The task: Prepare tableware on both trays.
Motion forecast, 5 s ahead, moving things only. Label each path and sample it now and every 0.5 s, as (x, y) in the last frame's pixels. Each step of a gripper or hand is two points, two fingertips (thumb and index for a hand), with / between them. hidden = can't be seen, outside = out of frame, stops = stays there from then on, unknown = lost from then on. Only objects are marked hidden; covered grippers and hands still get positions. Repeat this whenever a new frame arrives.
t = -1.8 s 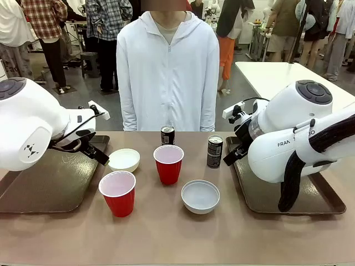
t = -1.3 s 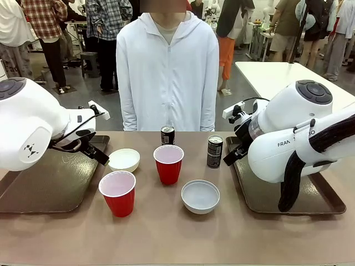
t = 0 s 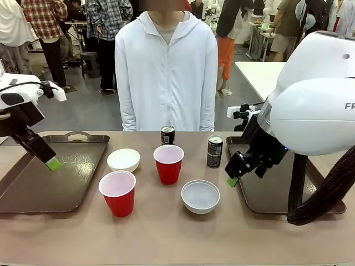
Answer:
black Pepsi can: (168, 140) (168, 140) (168, 140) (168, 140) (168, 140) (168, 140) (168, 140) (166, 128) (163, 97) (160, 67) (100, 107)
hand on the left: outside outside outside outside outside outside (146, 125)/(141, 132) (153, 108)/(150, 117) (153, 85)/(159, 94) (153, 62)/(169, 72) (97, 107)/(92, 107)
robot's left gripper: (56, 167)/(39, 154) (62, 167)/(46, 159) (24, 133)/(16, 144) outside outside outside stops
robot's right gripper: (257, 176)/(231, 183) (258, 172)/(232, 176) (295, 141)/(277, 126) outside outside outside outside outside outside outside (324, 154)/(296, 147)

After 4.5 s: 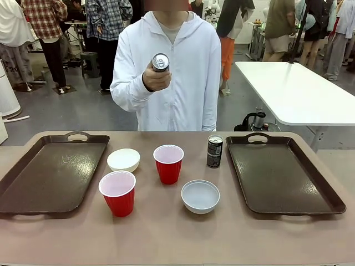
black Pepsi can: (160, 67) (100, 107) (50, 138) (33, 147) stops
red plastic cup: (169, 164) (169, 164) (169, 164) (169, 164) (169, 164) (169, 164) (169, 164) (169, 164) (169, 164) (167, 164) (186, 129)
light gray bowl: (200, 197) (200, 197) (200, 197) (200, 197) (200, 197) (200, 197) (200, 196) (200, 195) (199, 194) (204, 178) (238, 157)
hand on the left: (153, 62)/(169, 72) (97, 107)/(92, 107) (53, 139)/(39, 138) (51, 132)/(42, 130) outside outside outside outside outside outside outside
hand on the right: outside outside outside outside outside outside outside outside (179, 117)/(181, 123) (168, 150)/(178, 162) (187, 121)/(195, 133)
robot's right gripper: outside (324, 154)/(296, 147) (273, 150)/(242, 152) (268, 151)/(236, 152) (236, 166)/(207, 169) (227, 174)/(200, 178) (224, 189)/(206, 191) (220, 193)/(210, 194) (216, 192)/(213, 192) (221, 175)/(220, 175) (250, 146)/(249, 146)

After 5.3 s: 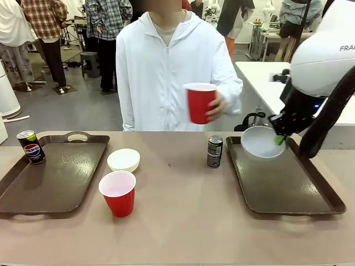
red plastic cup: (201, 103) (259, 132) (272, 148) (273, 153) stops
light gray bowl: (263, 144) (287, 180) (296, 190) (278, 172) (259, 170) (263, 169) (273, 178) (274, 186) (273, 189) stops
hand on the right: (204, 94)/(209, 105) (249, 125)/(269, 135) (262, 133)/(287, 141) (263, 124)/(272, 124) outside outside outside outside outside outside outside
robot's right gripper: (278, 142)/(277, 143) (303, 171)/(302, 171) (323, 192)/(322, 192) (292, 166)/(291, 166) (275, 170)/(273, 170) (277, 166)/(276, 166) (288, 175)/(287, 175) (294, 188)/(284, 188) (303, 182)/(282, 182) (337, 174)/(304, 176) (343, 173)/(308, 176)

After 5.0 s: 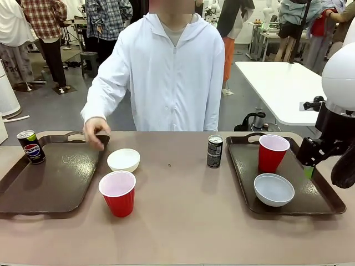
red plastic cup: (118, 193) (117, 188) (115, 183) (128, 130) (153, 65) (151, 75) (86, 130) (43, 162) stops
hand on the left: (110, 135)/(102, 148) (115, 149)/(100, 164) (121, 163)/(97, 180) (129, 124)/(128, 143) (142, 65)/(164, 76) (140, 77)/(157, 85) (94, 129)/(79, 135) (60, 161)/(37, 156) (117, 117)/(115, 123) outside outside
robot's left gripper: outside outside outside (45, 119)/(20, 121) (63, 121)/(32, 117) (68, 141)/(41, 136) (39, 154)/(15, 147) (4, 156)/outside (46, 151)/(21, 144) (94, 152)/(70, 143) (110, 145)/(86, 140)
robot's right gripper: (343, 173)/(308, 176) (343, 173)/(308, 176) outside/(342, 176) outside outside outside outside outside outside outside outside

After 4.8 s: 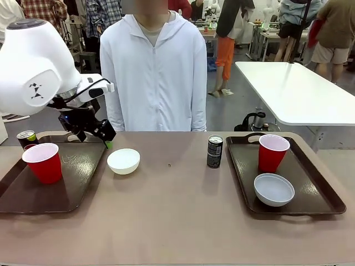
black soda can: (215, 151) (215, 151) (215, 151) (215, 151) (215, 151) (215, 151) (187, 90) (182, 67) (212, 104) (233, 125) (249, 141)
white bowl: (124, 161) (124, 161) (124, 161) (124, 161) (124, 161) (124, 161) (124, 161) (120, 160) (109, 160) (85, 165) (65, 170)
hand on the right: outside outside outside outside (210, 116)/(212, 121) (205, 150)/(220, 152) (188, 88)/(186, 92) (187, 63)/(179, 68) (212, 93)/(215, 98) (226, 117)/(240, 119) (237, 137)/(260, 136)
robot's left gripper: (109, 146)/(84, 140) (111, 144)/(87, 139) (115, 146)/(92, 141) (121, 145)/(98, 140) (124, 149)/(103, 145) (116, 157)/(115, 156) (113, 159)/(113, 159) (112, 157)/(111, 156) (95, 156)/(94, 156) (63, 161)/(62, 161) (50, 169)/(49, 169)

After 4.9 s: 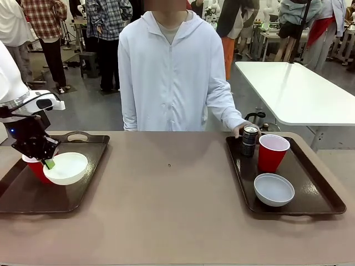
white bowl: (65, 168) (64, 177) (62, 186) (62, 190) stops
robot's left gripper: (51, 167)/(50, 167) (52, 178)/(51, 178) (54, 184)/(45, 182) (60, 183)/(38, 178) (67, 165)/(41, 159) (64, 151)/(37, 148) (67, 155)/(39, 151) (68, 153)/(41, 151) (40, 121)/(27, 133) (8, 110)/(6, 132) outside

